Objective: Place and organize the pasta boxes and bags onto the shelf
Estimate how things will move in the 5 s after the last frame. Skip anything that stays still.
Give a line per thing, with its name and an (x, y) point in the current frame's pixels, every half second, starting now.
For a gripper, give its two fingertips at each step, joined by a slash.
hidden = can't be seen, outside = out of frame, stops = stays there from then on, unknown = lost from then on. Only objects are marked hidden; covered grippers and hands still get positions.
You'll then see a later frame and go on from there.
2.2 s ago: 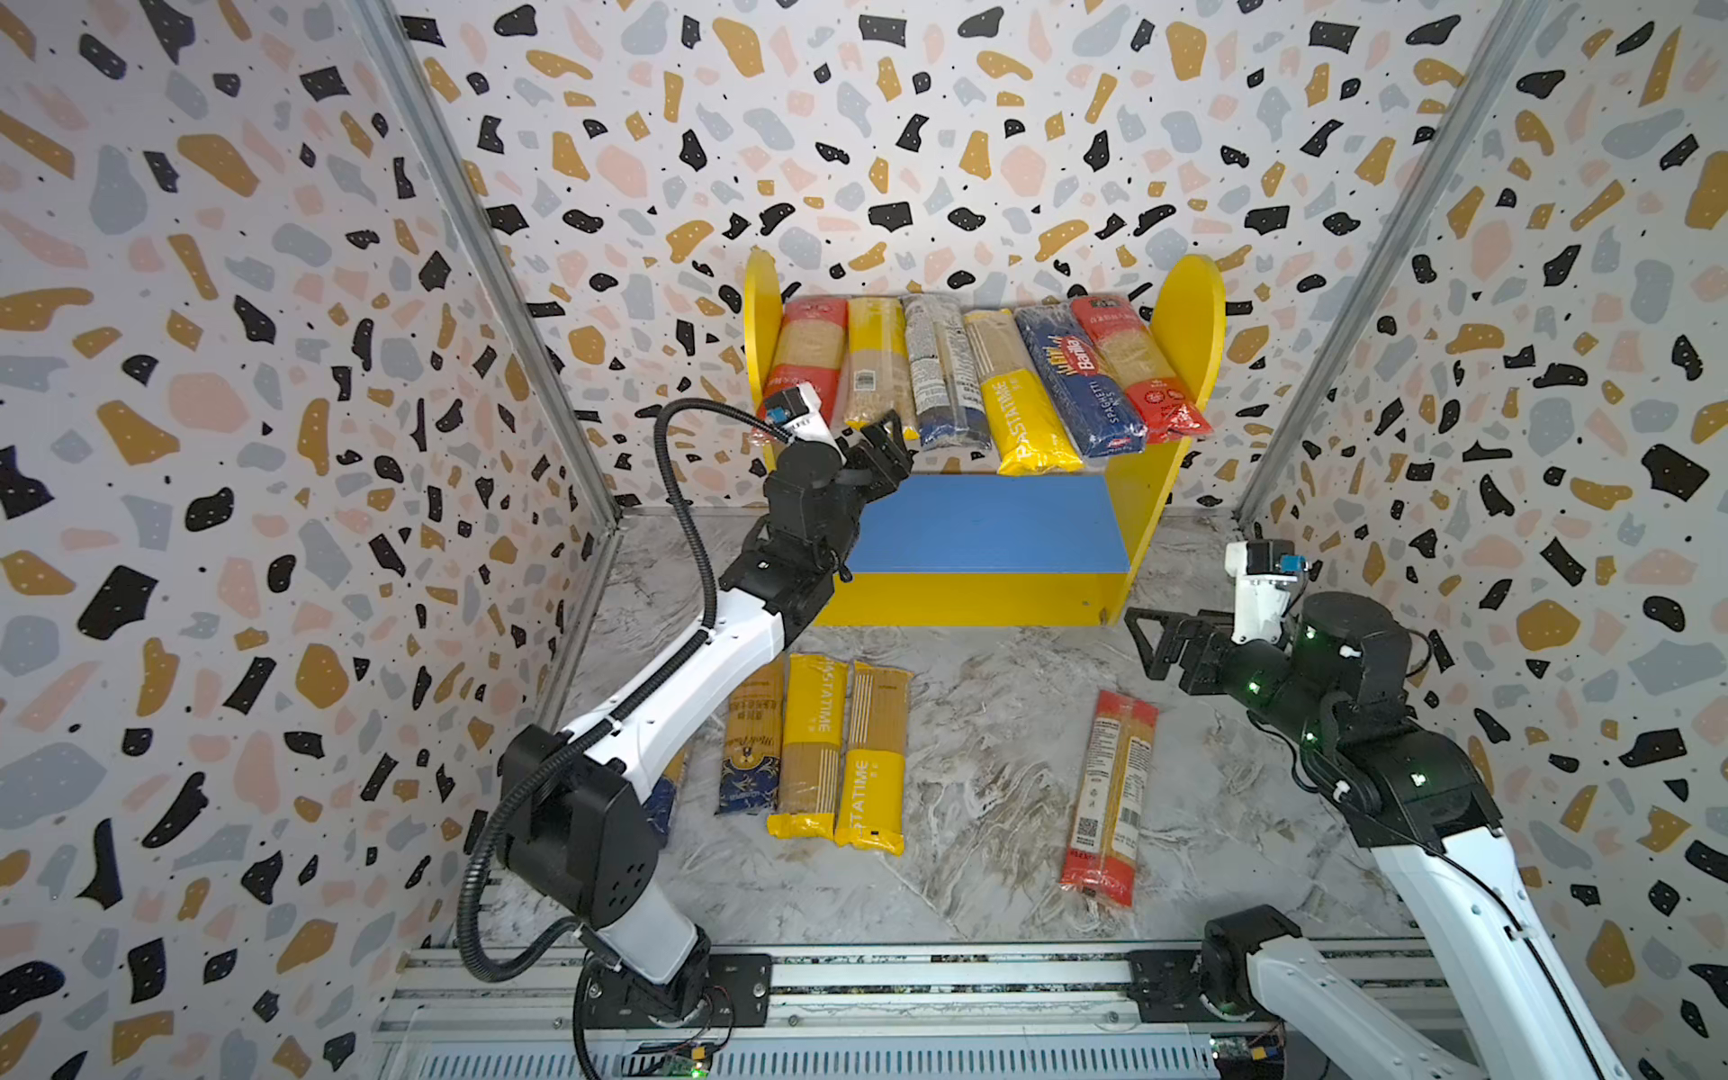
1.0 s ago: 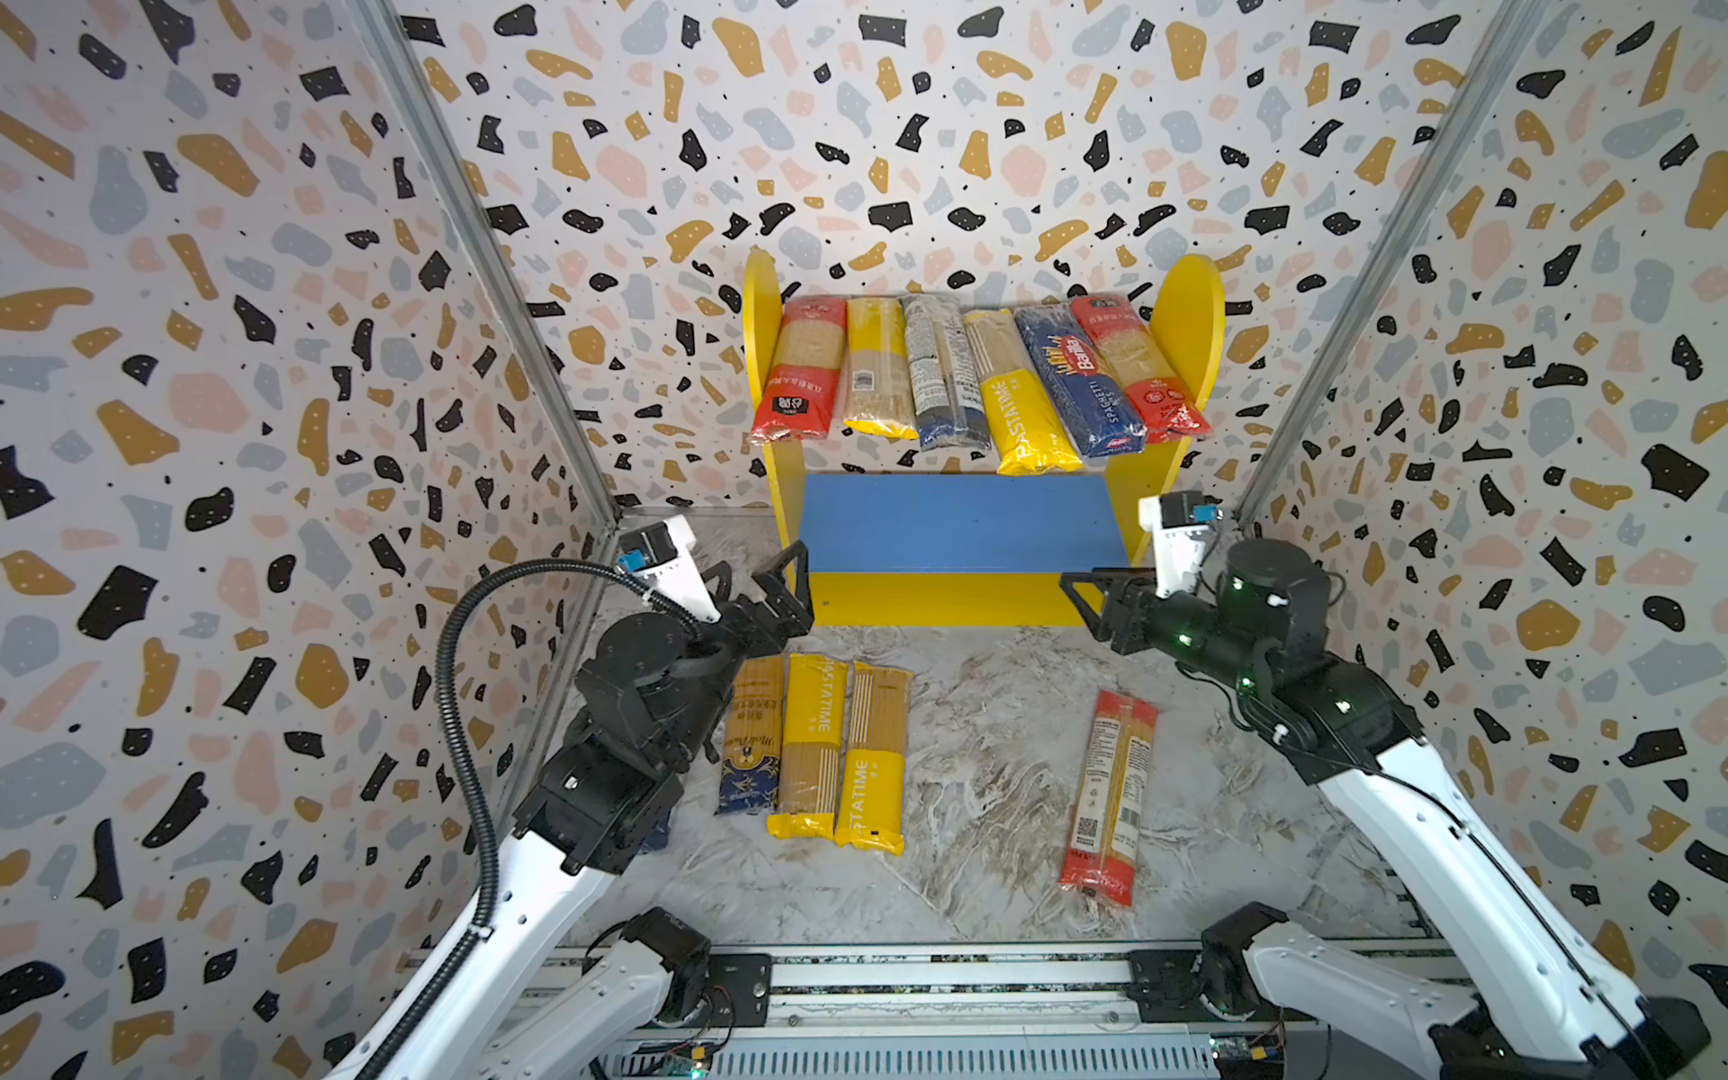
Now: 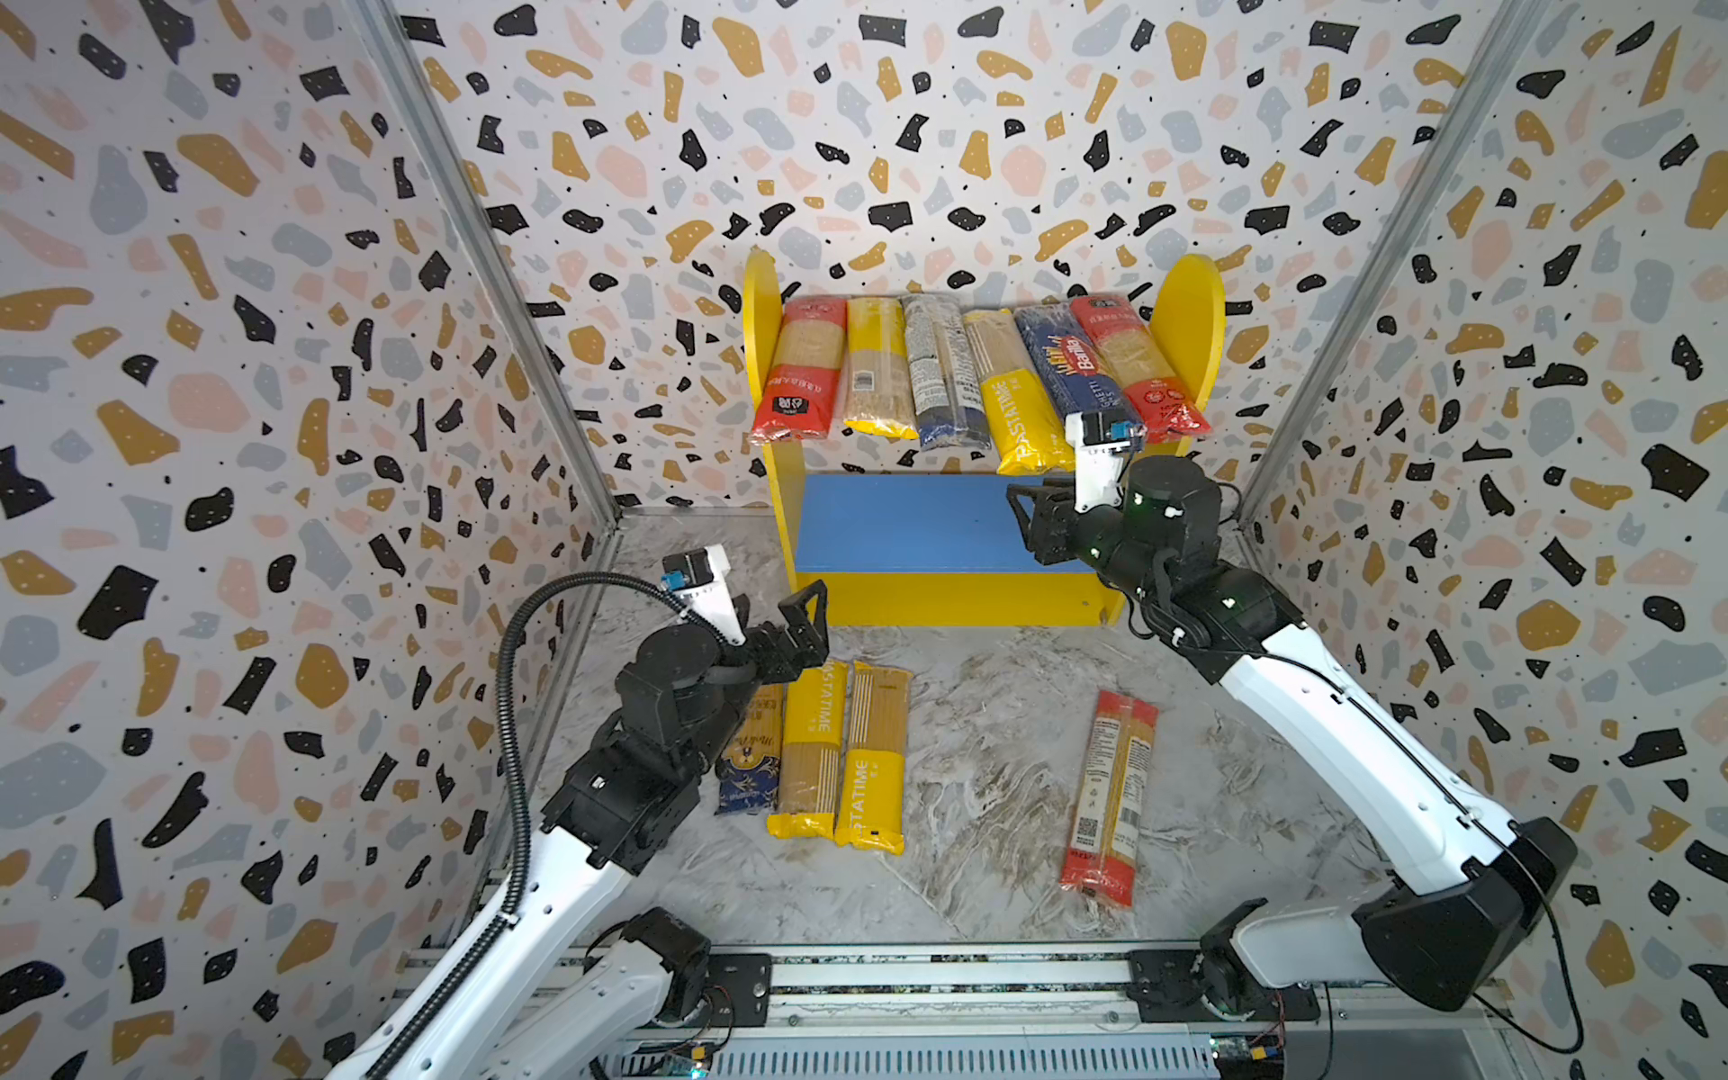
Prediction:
robot's left gripper: (749, 597)/(820, 585) (751, 597)/(823, 586) (753, 598)/(825, 586) (753, 597)/(826, 587) (761, 622)/(832, 611) (800, 690)/(870, 683) (818, 757)/(888, 757) (824, 766)/(894, 767) (834, 776)/(905, 778) stops
robot's right gripper: (1008, 489)/(1043, 483) (1016, 463)/(1053, 458) (1000, 436)/(1037, 432) (989, 452)/(1057, 439) (1058, 583)/(1132, 577) (1083, 676)/(1156, 679) (1078, 687)/(1150, 686) (1083, 680)/(1154, 678) (1060, 669)/(1129, 663) (1050, 655)/(1119, 646) (1061, 656)/(1129, 648)

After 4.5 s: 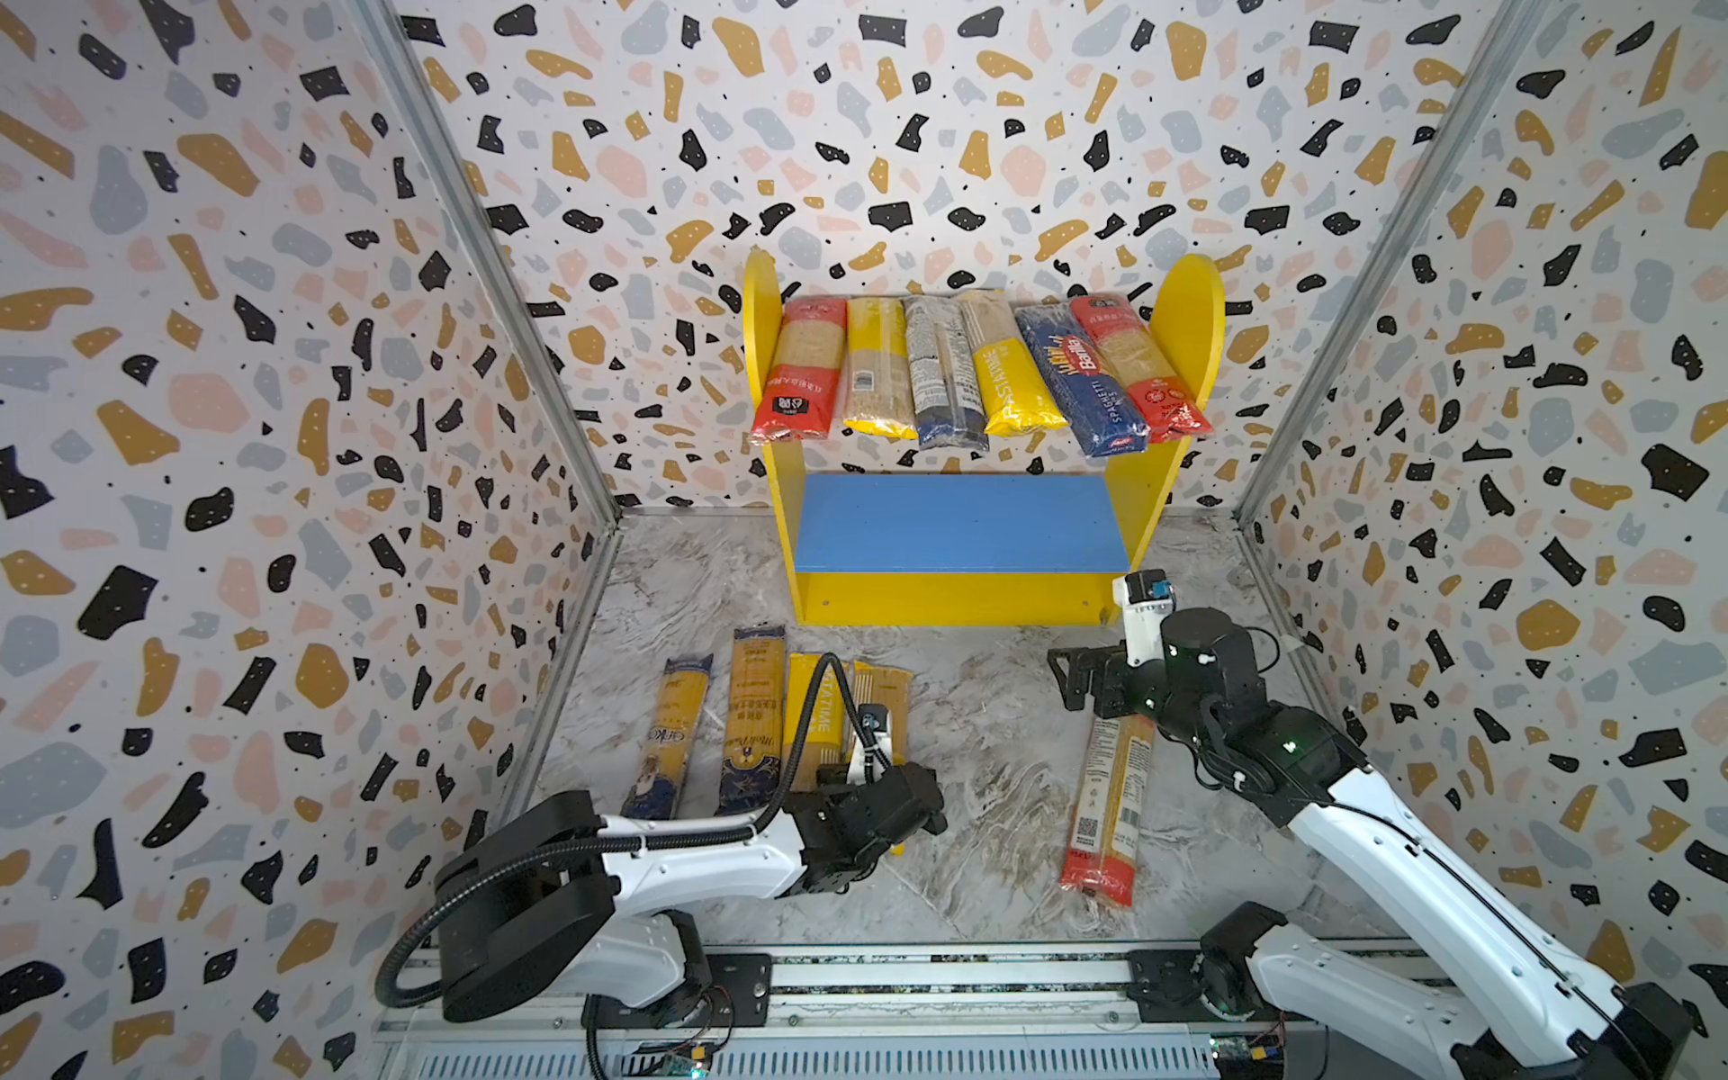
yellow spaghetti bag: (875, 756) (875, 756) (875, 756) (875, 756) (899, 745) (896, 761) (861, 769) (856, 772) (883, 773) (899, 775) (935, 760)
robot's left gripper: (853, 768)/(924, 772) (842, 774)/(913, 778) (838, 791)/(908, 794) (853, 789)/(922, 794) (884, 780)/(924, 780) (879, 793)/(916, 796) (845, 790)/(880, 796) (834, 770)/(867, 774) (860, 789)/(885, 795) (864, 799)/(922, 824) (906, 795)/(942, 812)
robot's right gripper: (1050, 655)/(1119, 646) (1061, 656)/(1129, 648) (1063, 663)/(1131, 655) (1071, 670)/(1139, 661) (1077, 676)/(1145, 669) (1078, 677)/(1146, 671) (1078, 673)/(1145, 667) (1076, 674)/(1143, 667) (1077, 674)/(1144, 667) (1082, 679)/(1150, 671) (1089, 682)/(1159, 674)

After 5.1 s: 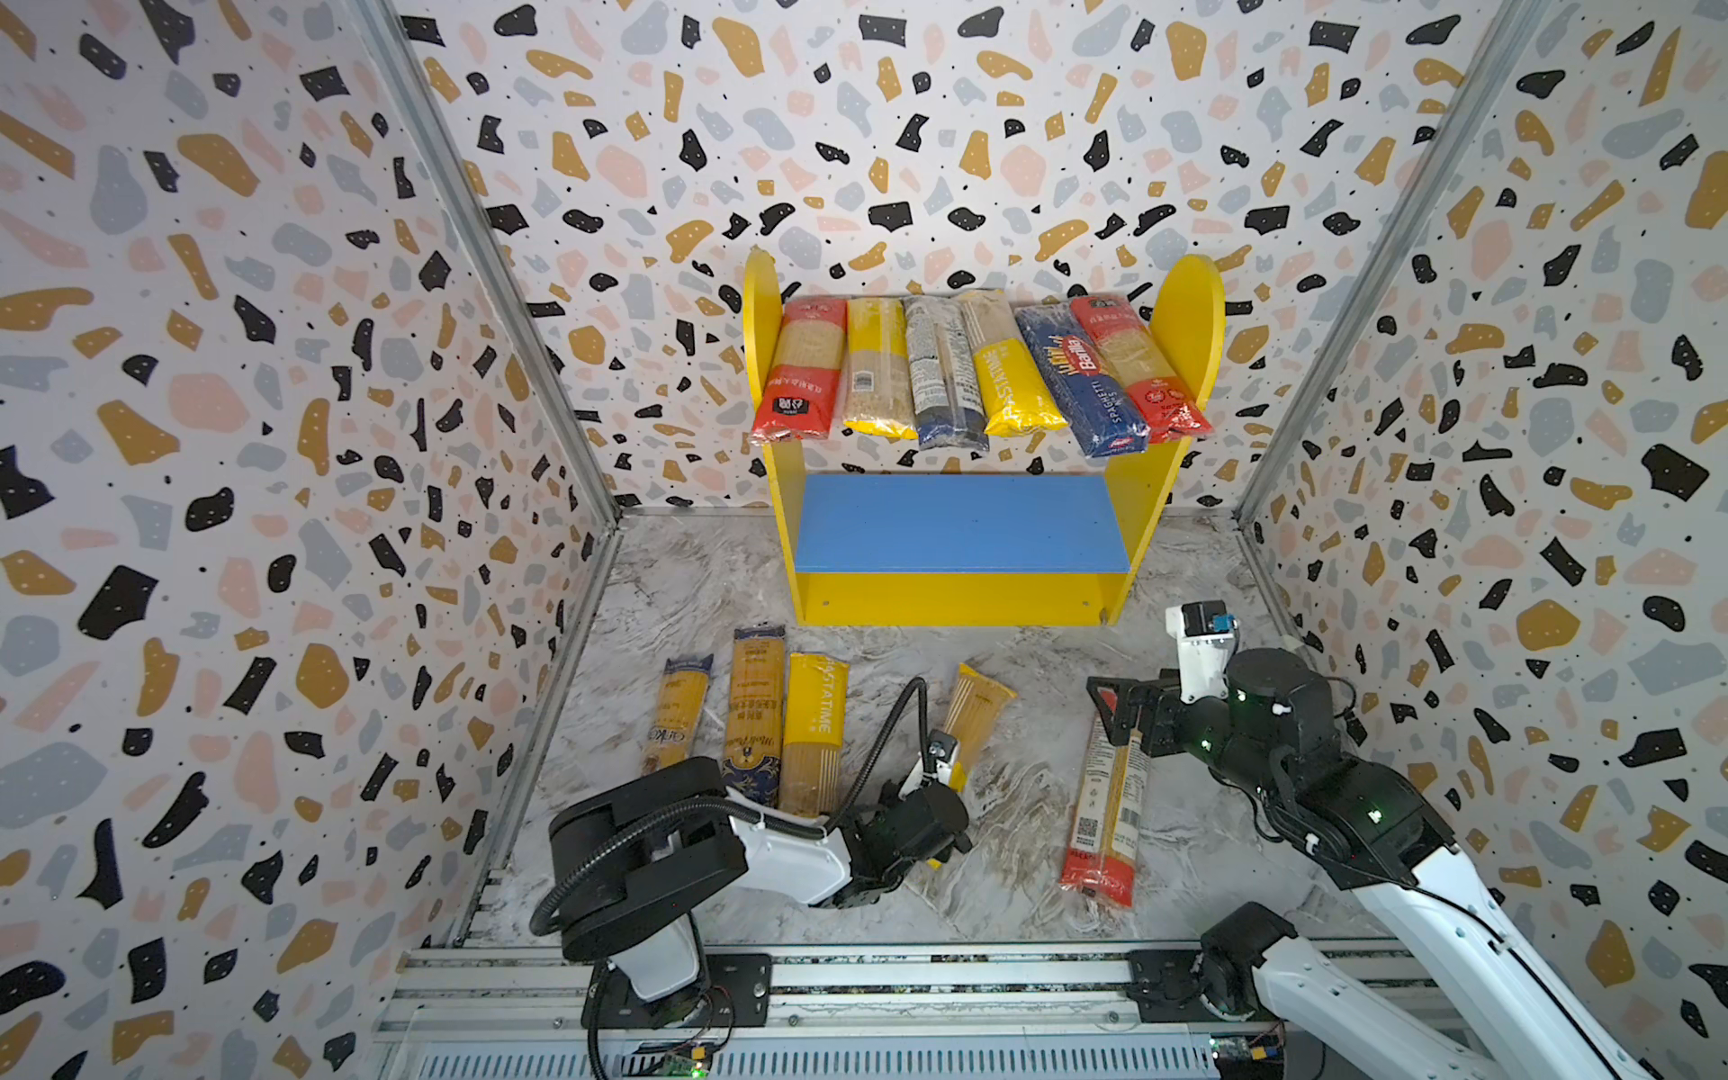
yellow spaghetti bag: (945, 756) (948, 764) (888, 759) (869, 710) (874, 613) (878, 552) (870, 523) (839, 513) stops
robot's left gripper: (930, 792)/(951, 802) (937, 794)/(953, 801) (876, 790)/(893, 797) (857, 738)/(875, 744) (855, 654)/(873, 659) (865, 576)/(882, 581) (855, 551)/(872, 554) (829, 518)/(845, 520) (809, 512)/(852, 517) (800, 498)/(858, 500) (797, 574)/(858, 577)
robot's right gripper: (1090, 682)/(1160, 675) (1092, 684)/(1161, 677) (1091, 681)/(1161, 673) (1085, 669)/(1155, 661) (1089, 656)/(1161, 648) (1101, 644)/(1174, 640) (1105, 638)/(1177, 637) stops

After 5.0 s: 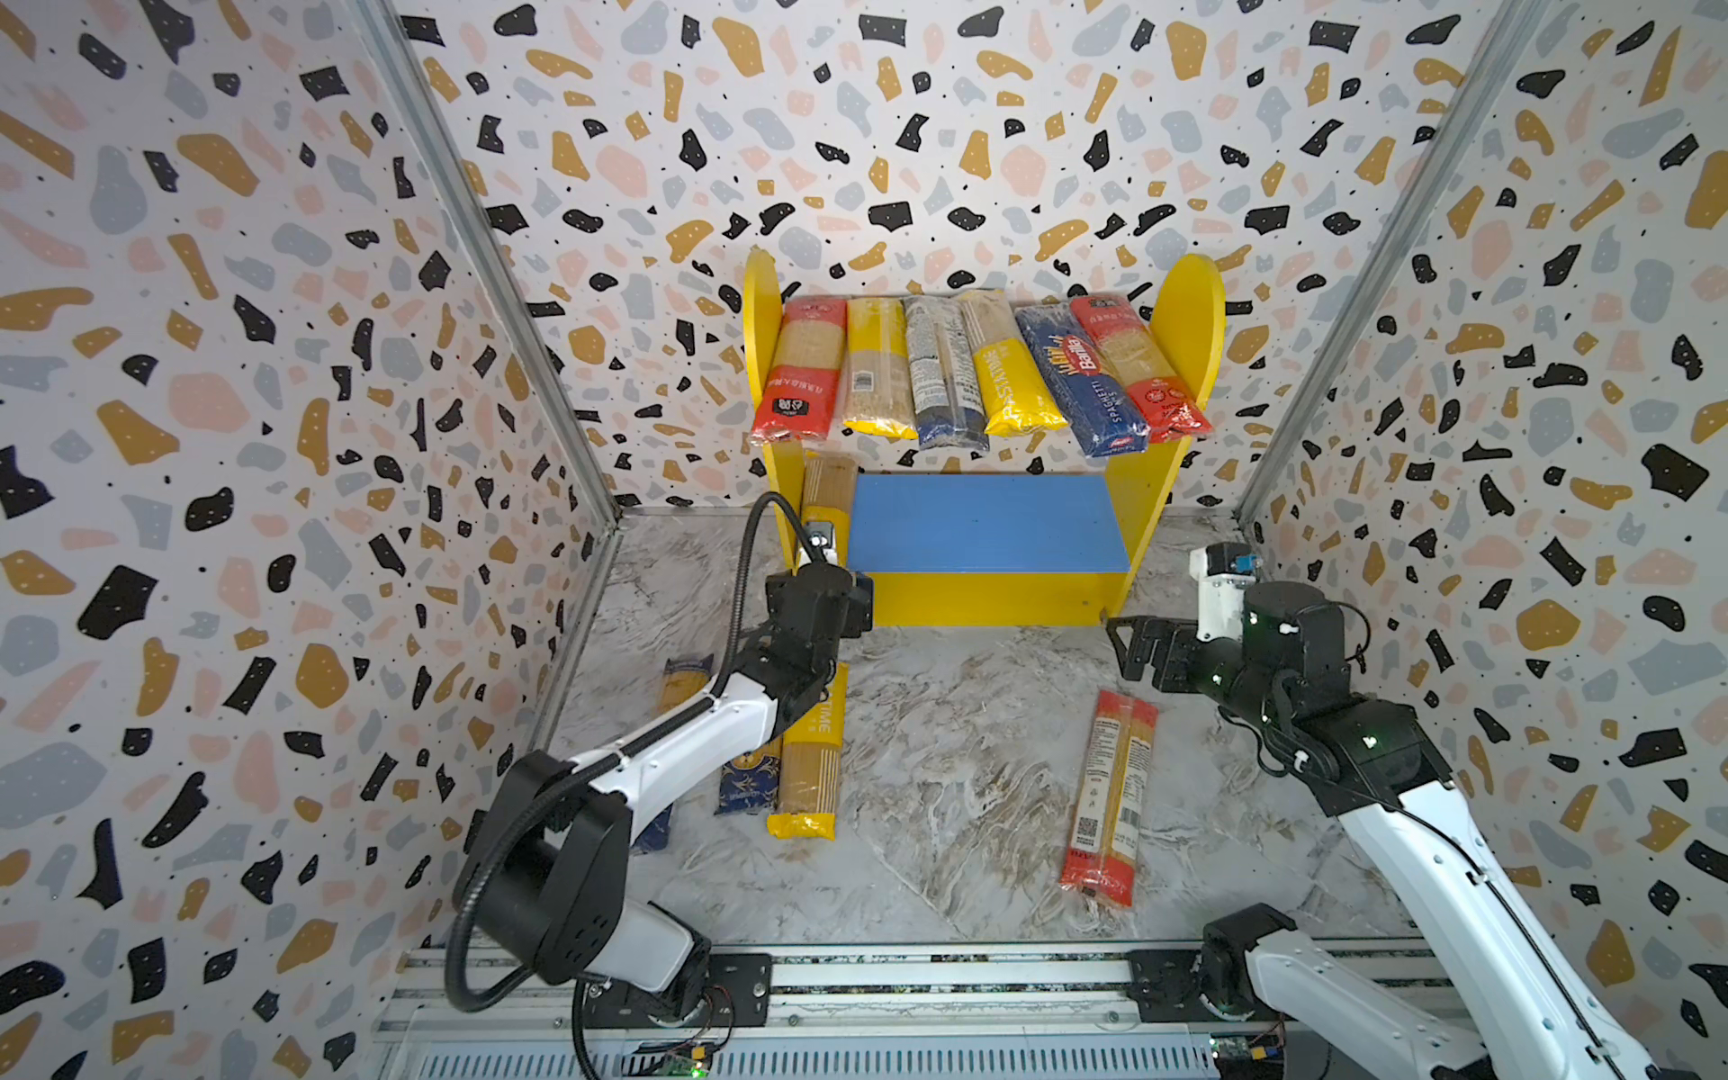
red spaghetti bag: (1110, 796) (1110, 796) (1110, 796) (1110, 796) (1110, 796) (1092, 777) (1053, 766) (1039, 739) (1006, 671) (965, 601) (926, 537)
robot's left gripper: (797, 574)/(858, 577) (799, 655)/(872, 663) (795, 685)/(868, 694) (805, 700)/(876, 712) (804, 701)/(874, 711) (795, 703)/(866, 712) (790, 706)/(861, 714) (786, 707)/(858, 714) (781, 693)/(856, 697) (768, 680)/(845, 682) (749, 678)/(828, 678)
robot's right gripper: (1107, 625)/(1178, 629) (1085, 729)/(1157, 744) (1071, 807)/(1142, 828) (1076, 830)/(1147, 857) (1071, 819)/(1142, 843) (1076, 818)/(1107, 826) (1040, 801)/(1059, 803) (1036, 784)/(1053, 784) (1000, 702)/(1017, 701) (952, 636)/(968, 637) (914, 562)/(928, 564)

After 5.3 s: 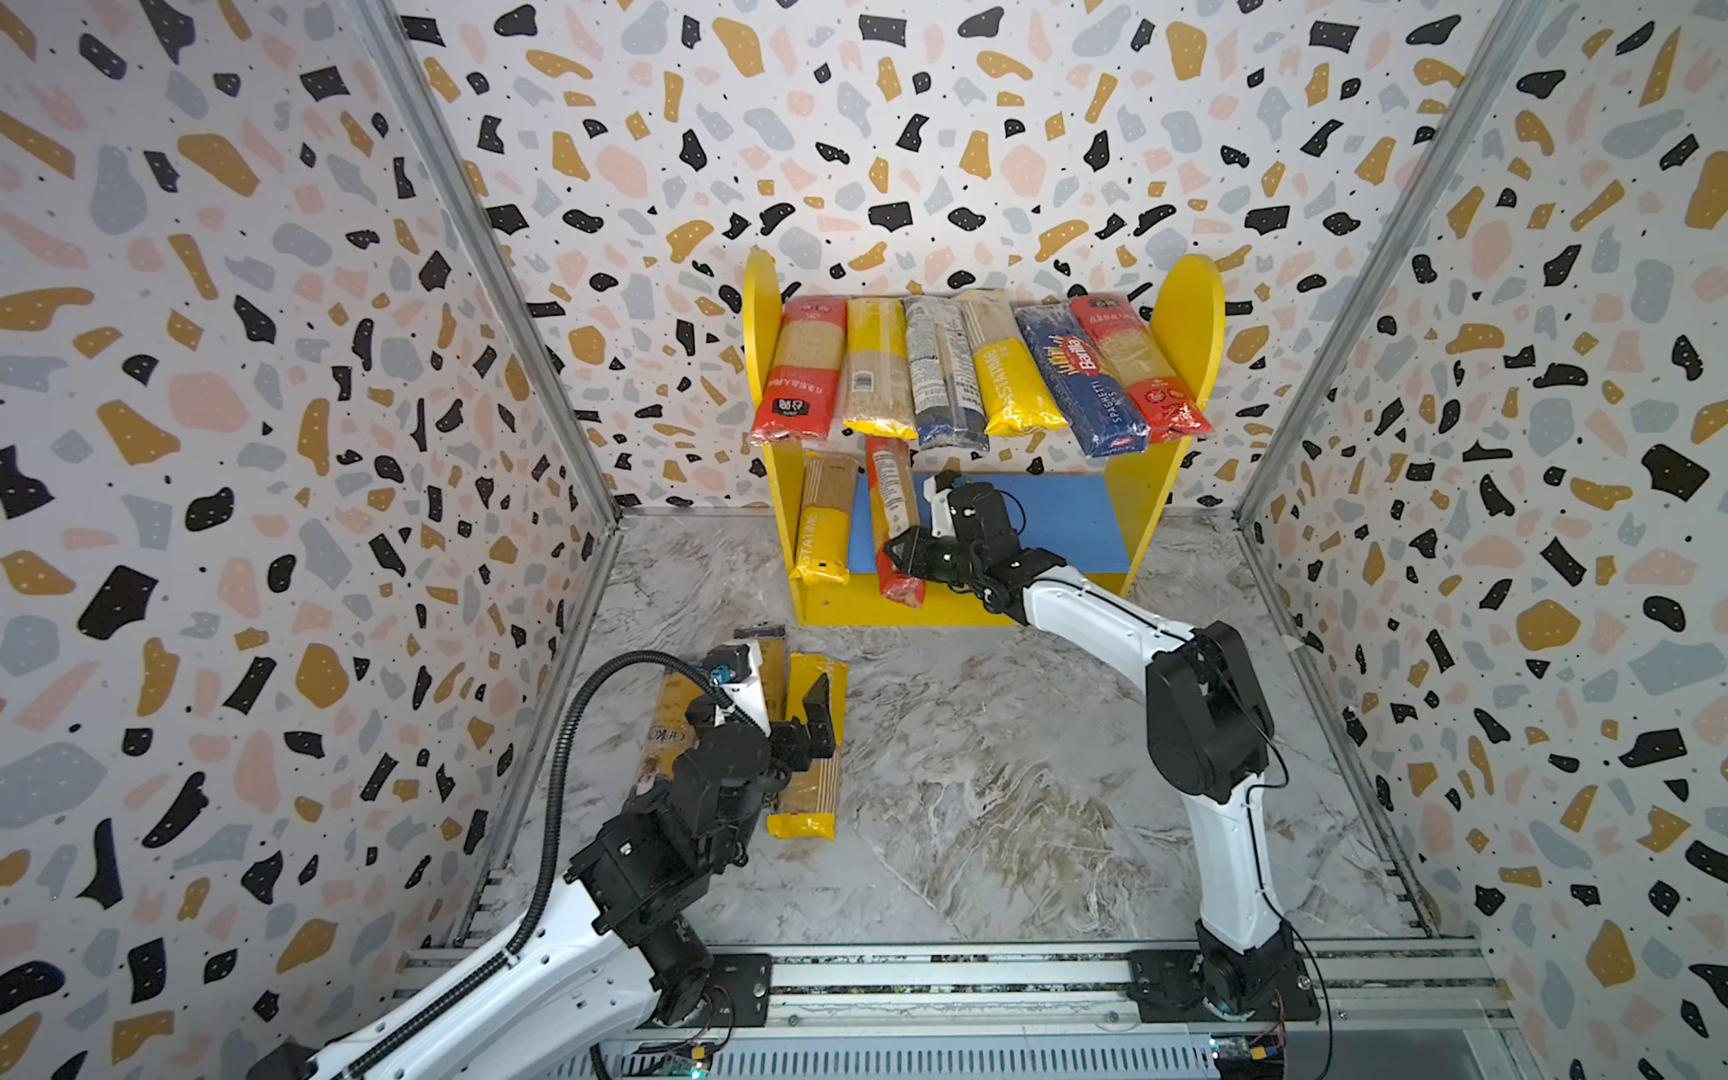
robot's left gripper: (745, 679)/(825, 679) (740, 681)/(820, 680) (738, 681)/(819, 680) (730, 688)/(810, 682) (726, 714)/(803, 698) (732, 730)/(806, 711) (767, 799)/(836, 784) (780, 798)/(849, 785) (822, 781)/(891, 774) stops
robot's right gripper: (884, 543)/(897, 546) (867, 534)/(885, 539) (866, 515)/(893, 522) (876, 525)/(922, 534) (875, 657)/(930, 649) (881, 757)/(938, 739) (958, 745)/(1017, 732) (983, 751)/(1042, 739) (1003, 746)/(1062, 738) (1010, 743)/(1069, 734) (1027, 736)/(1086, 729)

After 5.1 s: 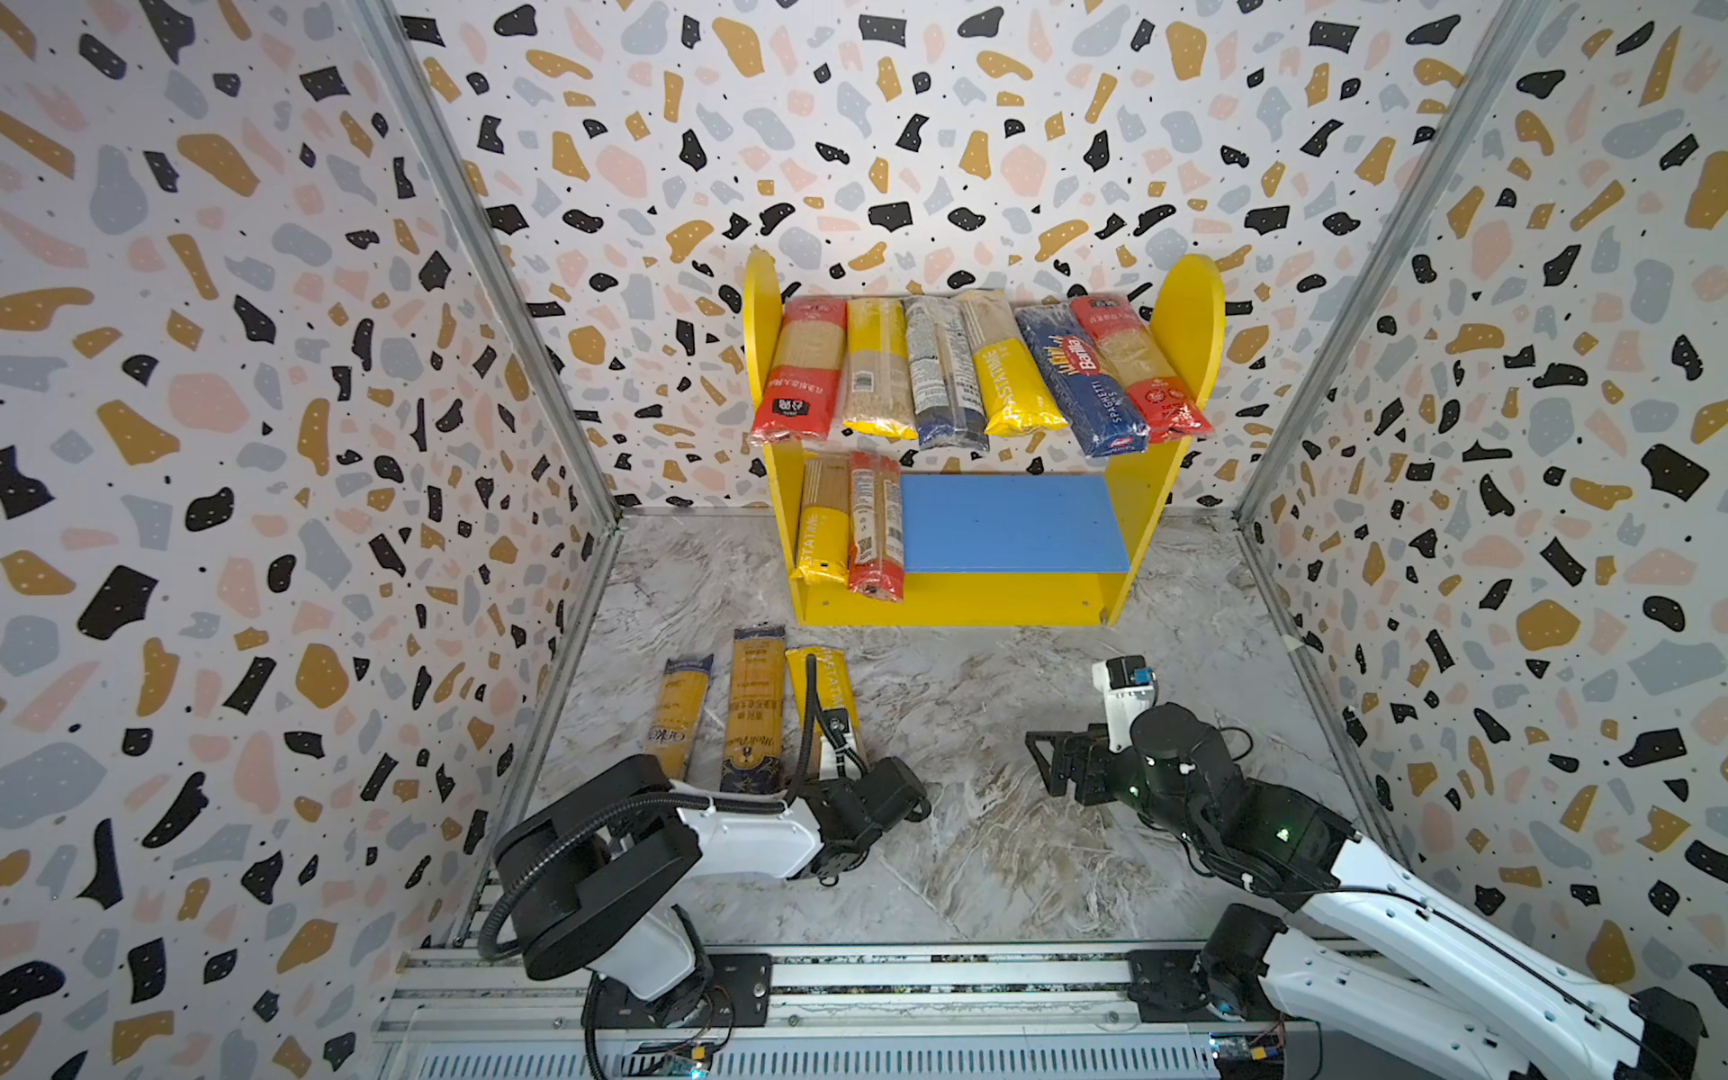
yellow spaghetti bag: (834, 737) (835, 728) (840, 727) (847, 757) (860, 777) (893, 754) (915, 697) (934, 620) (934, 545) (932, 521) (929, 513)
robot's left gripper: (810, 779)/(877, 769) (816, 769)/(859, 759) (844, 747)/(860, 742) (840, 785)/(857, 784) (846, 806)/(864, 809) (874, 790)/(891, 796) (888, 741)/(906, 747) (911, 665)/(930, 669) (928, 580)/(946, 580) (930, 551)/(947, 550) (930, 540)/(946, 538)
robot's right gripper: (1029, 737)/(1089, 729) (1036, 737)/(1094, 729) (1029, 741)/(1089, 733) (1022, 742)/(1082, 732) (1026, 743)/(1085, 733) (1040, 731)/(1100, 722) (1048, 719)/(1110, 712) (1064, 711)/(1129, 704) (1091, 704)/(1161, 698) (1100, 695)/(1176, 691) (1096, 678)/(1172, 677)

